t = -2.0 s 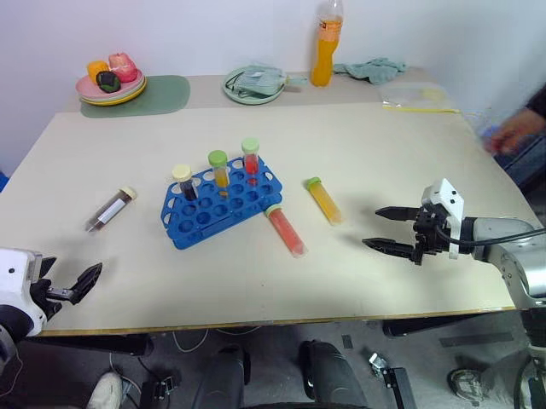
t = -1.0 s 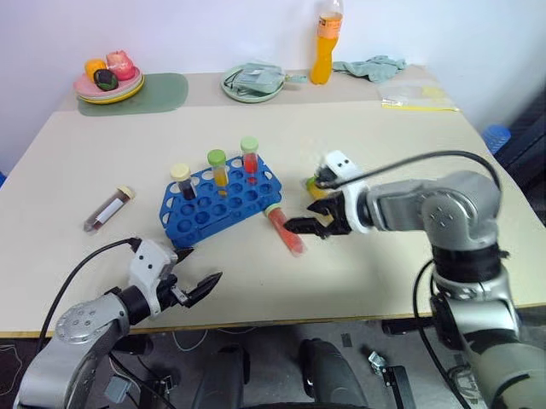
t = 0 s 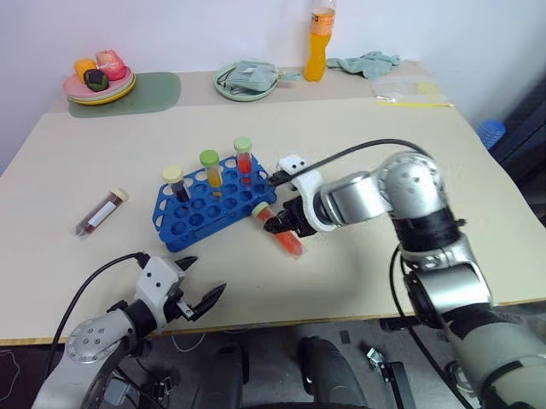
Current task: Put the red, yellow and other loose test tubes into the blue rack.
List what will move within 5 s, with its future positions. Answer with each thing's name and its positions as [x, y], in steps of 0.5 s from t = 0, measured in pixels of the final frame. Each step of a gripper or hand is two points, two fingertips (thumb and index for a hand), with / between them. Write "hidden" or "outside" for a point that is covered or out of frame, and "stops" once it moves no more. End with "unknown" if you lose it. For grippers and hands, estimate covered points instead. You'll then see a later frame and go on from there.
red test tube with pale green cap: [279, 230] [263, 189] [253, 159] [254, 161] [255, 163] [256, 163] [257, 162] [255, 162] [253, 173] [258, 180] [258, 180]
left gripper: [199, 257]/[227, 283] [192, 233]/[225, 255] [184, 211]/[221, 230] [185, 212]/[221, 231] [185, 213]/[222, 232] [183, 216]/[220, 234] [187, 222]/[223, 239] [183, 228]/[218, 245] [182, 225]/[217, 241] [184, 222]/[219, 239] [184, 229]/[218, 249]
right gripper: [280, 215]/[264, 227] [267, 174]/[250, 184] [260, 147]/[242, 152] [263, 148]/[242, 157] [265, 150]/[241, 162] [288, 145]/[259, 164] [266, 153]/[241, 165] [256, 155]/[230, 170] [256, 164]/[230, 181] [264, 156]/[242, 170] [316, 166]/[296, 186]

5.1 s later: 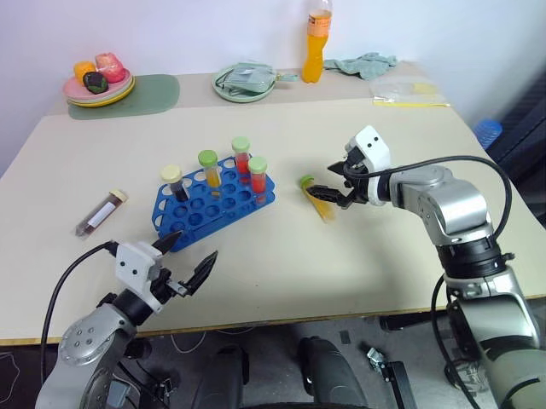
yellow test tube with green cap: [317, 199] [319, 200] [308, 202] [262, 207] [204, 169] [213, 175] [220, 180] [217, 182] [226, 187] [224, 194] [223, 194]
left gripper: [183, 230]/[218, 251] [205, 236]/[235, 262] [198, 246]/[230, 271] [177, 241]/[211, 263] [160, 235]/[199, 253] [162, 231]/[200, 248] [164, 225]/[203, 242] [164, 227]/[202, 244] [160, 231]/[199, 249] [148, 230]/[185, 245] [77, 203]/[114, 216]
right gripper: [327, 168]/[306, 189] [314, 181]/[295, 197] [312, 191]/[299, 205] [265, 196]/[253, 215] [210, 158]/[190, 171] [219, 165]/[200, 177] [226, 170]/[209, 181] [223, 175]/[206, 186] [233, 181]/[215, 191] [229, 171]/[205, 202] [247, 173]/[229, 210]
human hand: outside outside outside outside outside outside [526, 187]/[529, 199] [524, 203]/[527, 211] [531, 215]/[537, 222] outside outside

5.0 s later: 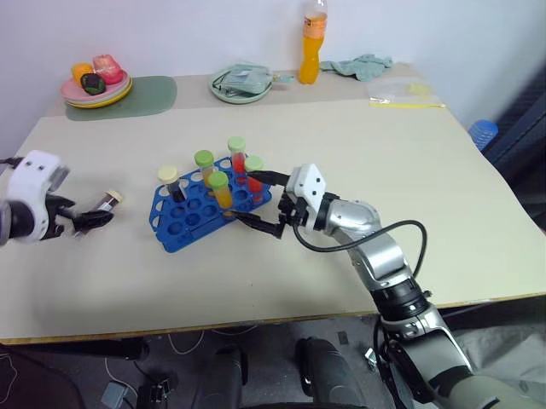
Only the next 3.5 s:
red test tube with pale green cap: [254, 179] [253, 179] [255, 178] [267, 178] [263, 180] stops
yellow test tube with green cap: [223, 194] [220, 194] [223, 193] [235, 192] [232, 194] stops
dark brown test tube with cream cap: [96, 214] [93, 213] [94, 193] [163, 195] [187, 189] [197, 195] [198, 203] [196, 212]
left gripper: [77, 203]/[114, 216] [99, 203]/[118, 221] [86, 187]/[106, 198] [156, 192]/[176, 198] [174, 186]/[199, 186] [185, 193]/[209, 196] [185, 201]/[211, 203] [178, 207]/[221, 207]
right gripper: [247, 173]/[229, 210] [253, 190]/[237, 228] [262, 195]/[246, 233] [274, 217]/[261, 249] [273, 213]/[259, 245] [272, 212]/[257, 242] stops

